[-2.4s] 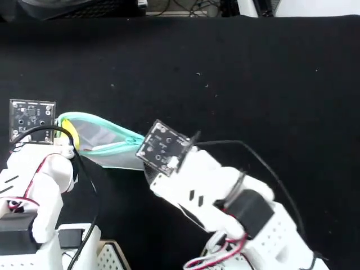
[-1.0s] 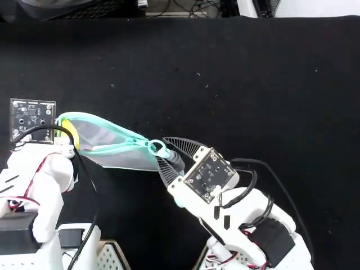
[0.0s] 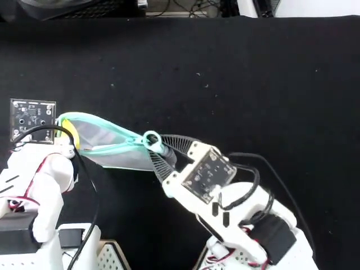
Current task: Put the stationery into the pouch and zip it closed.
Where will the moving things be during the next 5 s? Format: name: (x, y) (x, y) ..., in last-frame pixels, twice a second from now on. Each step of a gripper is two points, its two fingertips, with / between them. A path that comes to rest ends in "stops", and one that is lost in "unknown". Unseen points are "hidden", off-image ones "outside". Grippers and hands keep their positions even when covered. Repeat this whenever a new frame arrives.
mesh pouch with mint trim: (122, 147) (120, 146) (125, 149) (129, 153) (124, 149) (120, 166) (119, 165) (119, 144) (119, 126) (116, 126) (111, 134)
left gripper: (58, 120)/(64, 119) (63, 116)/(71, 115) (69, 115)/(82, 116) (74, 114)/(93, 116) (71, 114)/(95, 114) (76, 112)/(100, 110) (82, 116)/(109, 117) (87, 125)/(119, 134) (91, 132)/(128, 147) (89, 128)/(126, 142) (89, 125)/(122, 140)
right gripper: (147, 148)/(155, 136) (133, 132)/(140, 118) (124, 133)/(131, 118) (114, 134)/(122, 118) (110, 137)/(118, 119) (101, 143)/(110, 125) (100, 137)/(108, 120) (106, 122)/(115, 105) (111, 108)/(120, 93) (112, 111)/(121, 95) (110, 117)/(119, 101)

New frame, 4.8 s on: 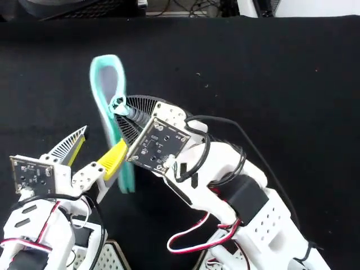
mesh pouch with mint trim: (114, 125) (107, 151) (101, 148) stops
left gripper: (88, 126)/(124, 138) (92, 122)/(119, 143) (90, 124)/(103, 128) (90, 123)/(101, 126) (91, 122)/(99, 125) (91, 122)/(98, 123) stops
right gripper: (113, 113)/(122, 97) (103, 127)/(112, 109) (103, 127)/(111, 110) (103, 127)/(111, 110) (103, 126)/(111, 108) (102, 120)/(109, 102) (98, 120)/(104, 104) (95, 122)/(99, 106) (93, 122)/(97, 111) (93, 121)/(97, 112) (99, 112)/(103, 103)

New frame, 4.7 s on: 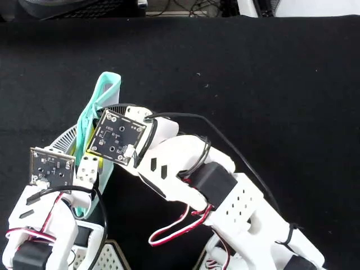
mesh pouch with mint trim: (98, 146) (100, 147) (99, 146) (98, 146) (101, 147) (104, 148) (107, 148) (109, 147) (112, 145) (115, 144) (113, 142)
left gripper: (88, 121)/(94, 122) (90, 122)/(97, 124) (89, 122)/(95, 123) (88, 121)/(94, 123) (94, 125)/(100, 128) (101, 130)/(108, 135) (107, 133)/(114, 139) (112, 134)/(118, 140) (114, 134)/(121, 141) stops
right gripper: (93, 119)/(97, 111) (104, 107)/(108, 98) (93, 105)/(97, 97) (89, 104)/(93, 97) (96, 112)/(100, 104) (105, 121)/(109, 114) (119, 121)/(123, 114) (138, 108)/(144, 100) (156, 94)/(163, 85) (168, 78)/(174, 72) (165, 75)/(171, 71)

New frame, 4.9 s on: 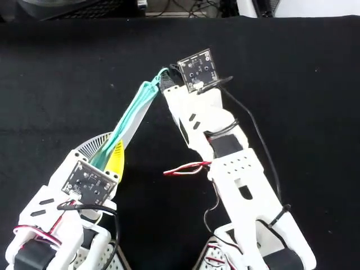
mesh pouch with mint trim: (114, 141) (111, 143) (62, 136) (33, 130) (81, 131) (119, 135) (131, 148) (134, 159) stops
left gripper: (115, 132)/(122, 138) (111, 134)/(118, 140) (56, 124)/(63, 127) (26, 117)/(34, 118) (97, 119)/(104, 122) (148, 117)/(160, 123) (156, 108)/(182, 116) (116, 104)/(146, 111) (59, 142)/(73, 145) (58, 162)/(67, 163) (63, 171)/(71, 171)
right gripper: (165, 70)/(170, 65) (164, 93)/(172, 92) (195, 112)/(203, 110) (221, 127)/(229, 125) (227, 131)/(234, 129) (230, 134)/(237, 132) (230, 134)/(237, 132) (230, 134)/(237, 132) (220, 139)/(227, 137) (222, 155)/(229, 154) (225, 171)/(232, 170)

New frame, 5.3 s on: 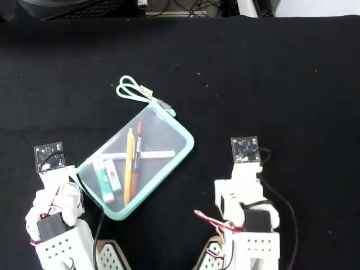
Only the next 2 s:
mesh pouch with mint trim: (134, 159) (134, 159) (160, 148) stops
yellow pen: (129, 166) (129, 166) (156, 157) stops
red and black pen: (137, 159) (137, 159) (163, 151) stops
white pen: (137, 155) (137, 155) (163, 144) stops
green and white glue stick: (103, 181) (103, 181) (134, 173) stops
white eraser: (112, 175) (112, 175) (142, 167) stops
left gripper: (65, 175)/(73, 174) (65, 175)/(73, 174) (110, 176)/(118, 179) (97, 175)/(104, 178) (82, 176)/(90, 178)

